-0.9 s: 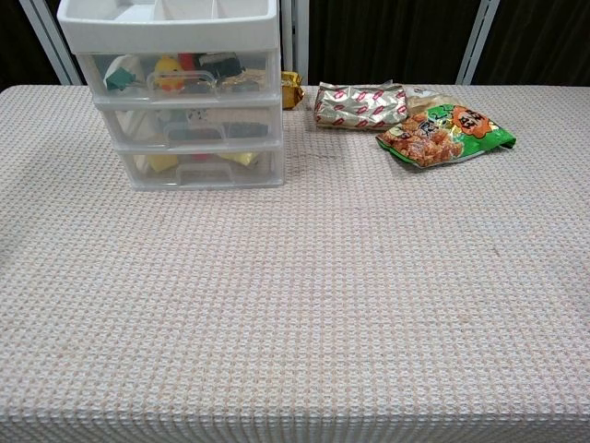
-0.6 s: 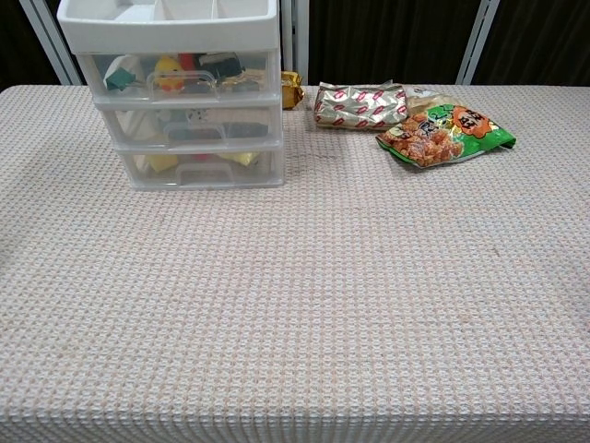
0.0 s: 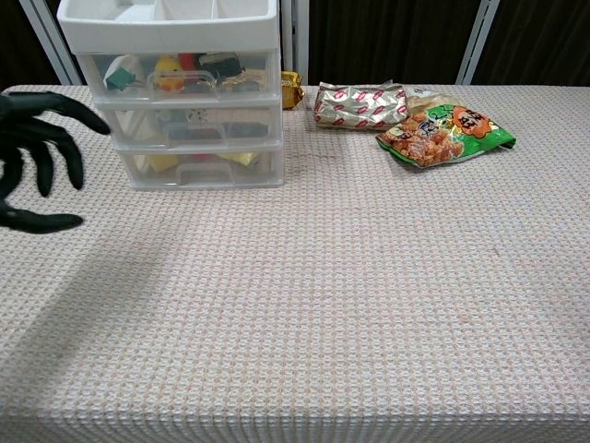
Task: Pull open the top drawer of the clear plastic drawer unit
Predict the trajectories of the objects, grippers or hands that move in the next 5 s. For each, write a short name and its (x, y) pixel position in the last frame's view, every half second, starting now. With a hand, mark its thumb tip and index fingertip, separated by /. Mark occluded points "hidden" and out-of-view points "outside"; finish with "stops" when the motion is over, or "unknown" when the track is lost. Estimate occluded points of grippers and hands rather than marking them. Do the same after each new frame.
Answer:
clear plastic drawer: (183, 76) (183, 76) (183, 76) (182, 75) (182, 77) (176, 87) (176, 82) (176, 82) (176, 82) (166, 93) (159, 106)
yellow toy chick: (169, 74) (169, 74) (169, 74) (169, 73) (168, 75) (164, 89) (163, 86) (163, 86) (163, 86) (153, 100) (147, 117)
teal binder clip: (122, 79) (122, 79) (122, 79) (122, 78) (121, 80) (115, 92) (115, 90) (115, 90) (115, 90) (104, 101) (96, 114)
red cylindrical toy: (187, 66) (187, 66) (187, 66) (187, 65) (187, 67) (183, 72) (182, 69) (182, 69) (182, 69) (174, 83) (170, 99)
black date stamp: (218, 66) (218, 66) (218, 66) (218, 65) (218, 67) (215, 76) (213, 73) (213, 73) (213, 73) (207, 88) (204, 106)
five-fingered robot hand: (81, 221)/(108, 131) (211, 155)/(213, 102) (212, 128)/(208, 88) (206, 108)/(209, 85) (198, 106)/(209, 89) (195, 127)/(206, 105) (163, 164)/(168, 116) (139, 107)/(159, 51) (138, 122)/(163, 71) (125, 140)/(152, 98) (113, 164)/(146, 119)

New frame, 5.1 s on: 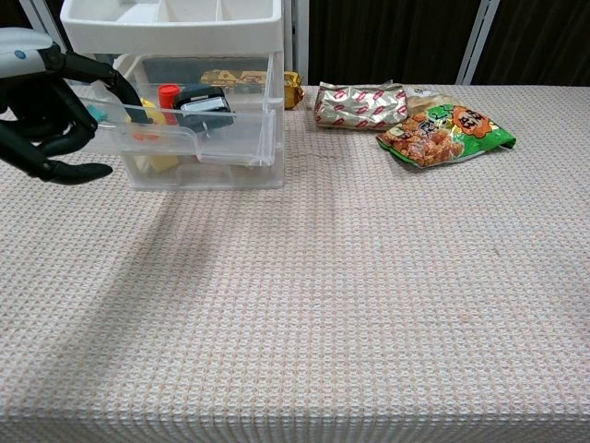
yellow toy chick: (147, 120) (140, 124) (141, 124) (143, 124) (154, 106) (159, 105) (159, 104) (162, 101) (152, 77) (195, 116) (276, 267)
teal binder clip: (95, 117) (88, 122) (89, 122) (90, 124) (89, 117) (88, 120) (88, 120) (88, 118) (88, 127) stops
red cylindrical toy: (170, 102) (165, 104) (165, 105) (167, 106) (182, 93) (191, 92) (191, 91) (193, 90) (194, 95) stops
five-fingered robot hand: (111, 170)/(146, 123) (96, 138)/(134, 83) (112, 97)/(142, 56) (133, 109)/(170, 73) (148, 96)/(176, 73) (136, 109)/(174, 75) (135, 119)/(174, 88) (150, 119)/(177, 91) (142, 96)/(166, 71) (178, 140)/(214, 106) (256, 279)/(293, 259)

